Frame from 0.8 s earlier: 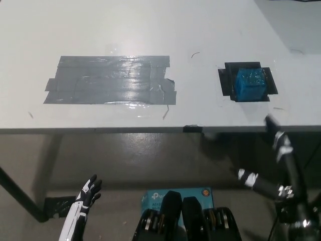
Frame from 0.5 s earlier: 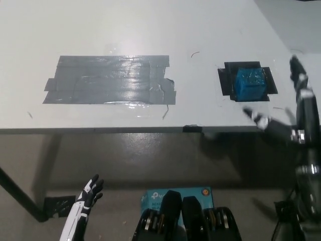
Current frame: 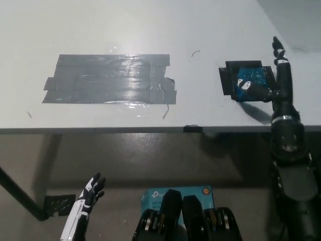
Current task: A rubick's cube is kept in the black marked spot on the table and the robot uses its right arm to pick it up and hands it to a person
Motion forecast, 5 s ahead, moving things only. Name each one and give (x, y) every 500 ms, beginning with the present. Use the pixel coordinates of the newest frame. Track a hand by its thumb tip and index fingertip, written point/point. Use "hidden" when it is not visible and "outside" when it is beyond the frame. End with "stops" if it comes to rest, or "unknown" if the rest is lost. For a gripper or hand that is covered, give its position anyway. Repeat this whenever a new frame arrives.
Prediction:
blue cube: (250, 84) (249, 83) (247, 82) (247, 82) (244, 83) (242, 84) (246, 82) (254, 52) (252, 31) (243, 28) (224, 24)
left robot hand: (103, 192)/(99, 174) (104, 190)/(99, 171) (104, 186)/(100, 167) (104, 183)/(100, 164) (104, 179)/(100, 161) (104, 174)/(100, 155) (105, 171)/(101, 152) (105, 171)/(102, 152) (105, 171)/(102, 152) (106, 171)/(102, 152) (106, 169)/(103, 150)
right robot hand: (233, 80)/(275, 37) (224, 87)/(263, 52) (225, 80)/(262, 49) (225, 79)/(263, 50) (229, 76)/(259, 60) (230, 74)/(251, 61) (236, 72)/(253, 57) (246, 39)/(265, 26) (244, 15)/(265, 3) (234, 11)/(255, 1) (213, 10)/(235, 1)
human hand: outside outside outside outside outside outside outside outside outside (159, 35)/(168, 68) (162, 59)/(178, 89)

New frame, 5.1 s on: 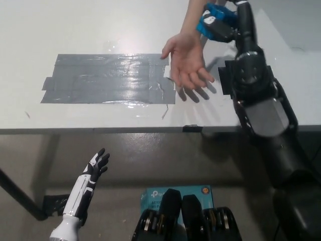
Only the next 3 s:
blue cube: (217, 23) (197, 49) (193, 60) hidden hidden hidden hidden
left robot hand: (106, 168)/(104, 149) (108, 165)/(105, 146) (108, 164)/(106, 145) (108, 165)/(107, 146) (108, 166)/(107, 147) (108, 167)/(107, 148) (106, 179)/(105, 160)
right robot hand: (205, 9)/(228, 0) (185, 36)/(200, 21) (181, 54)/(198, 32) (179, 44)/(202, 12) (188, 62)/(214, 20) (218, 119)/(247, 75) (244, 152)/(270, 105)
human hand: (162, 58)/(179, 86) (168, 43)/(174, 64) (178, 50)/(180, 69) outside outside outside outside

